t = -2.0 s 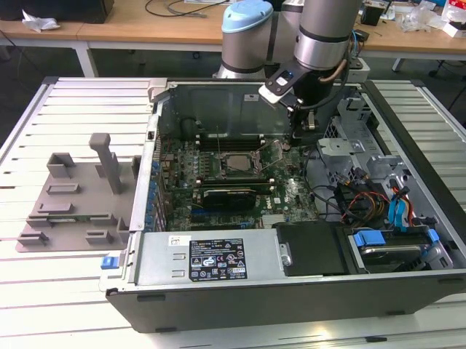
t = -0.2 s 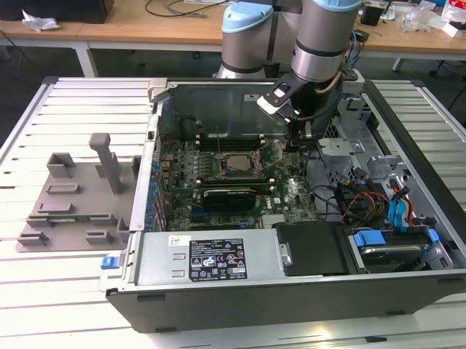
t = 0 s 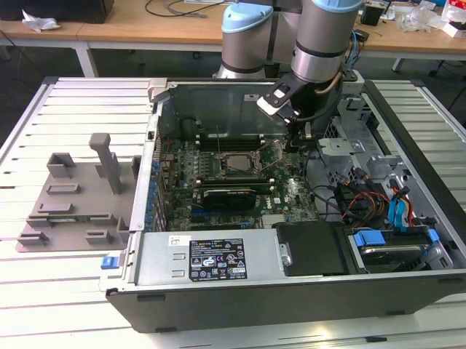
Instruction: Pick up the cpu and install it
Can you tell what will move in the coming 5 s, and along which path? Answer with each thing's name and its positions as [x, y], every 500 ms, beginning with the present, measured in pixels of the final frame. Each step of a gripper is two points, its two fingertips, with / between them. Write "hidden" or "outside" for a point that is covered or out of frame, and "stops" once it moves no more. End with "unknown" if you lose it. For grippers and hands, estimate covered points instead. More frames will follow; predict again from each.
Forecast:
metal CPU socket retention frame: [269, 155] [269, 155] [269, 155] [269, 155] [269, 154] [268, 154] [267, 153] [267, 153] [253, 157] [240, 162] [240, 162]
gripper: [291, 152]/[291, 151] [289, 152]/[289, 151] [287, 152]/[287, 151] [287, 151]/[287, 151] [286, 149]/[286, 149] [286, 149]/[286, 149] [282, 149]/[282, 149] [279, 148]/[279, 148] [271, 147]/[271, 147] [260, 147]/[260, 147] [259, 147]/[259, 147]

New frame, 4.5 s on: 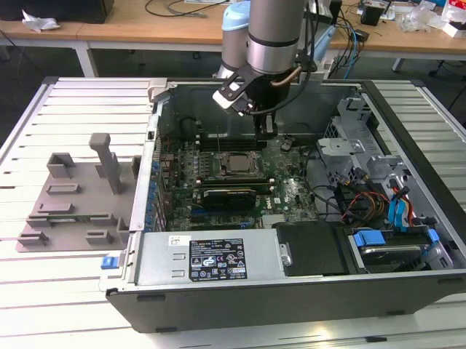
gripper: [260, 147]/[260, 147] [259, 147]/[259, 147] [253, 148]/[253, 147] [251, 149]/[251, 149] [248, 151]/[248, 151] stops

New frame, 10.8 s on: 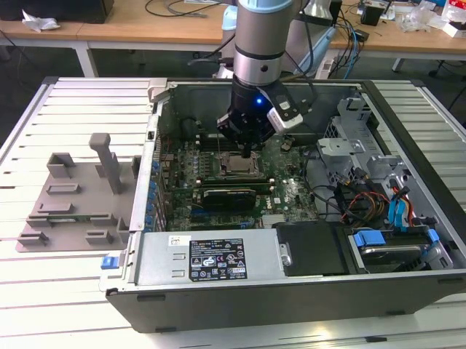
gripper: [246, 156]/[246, 156] [243, 158]/[243, 158] [237, 159]/[237, 159] [232, 161]/[232, 161] [231, 161]/[231, 161] [231, 162]/[231, 162] [231, 162]/[230, 162] [230, 162]/[230, 162] [229, 163]/[229, 163] stops

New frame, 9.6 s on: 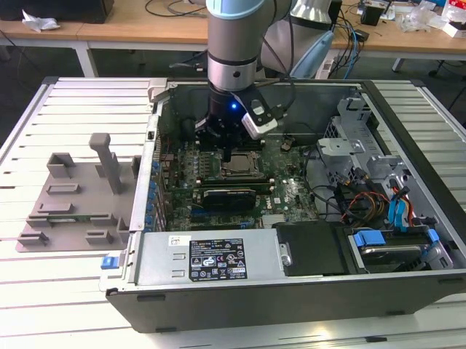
gripper: [227, 160]/[227, 160] [227, 159]/[227, 159] [235, 158]/[234, 158] [243, 158]/[243, 158] [246, 158]/[245, 158] [247, 158]/[246, 158] [243, 159]/[243, 159] stops

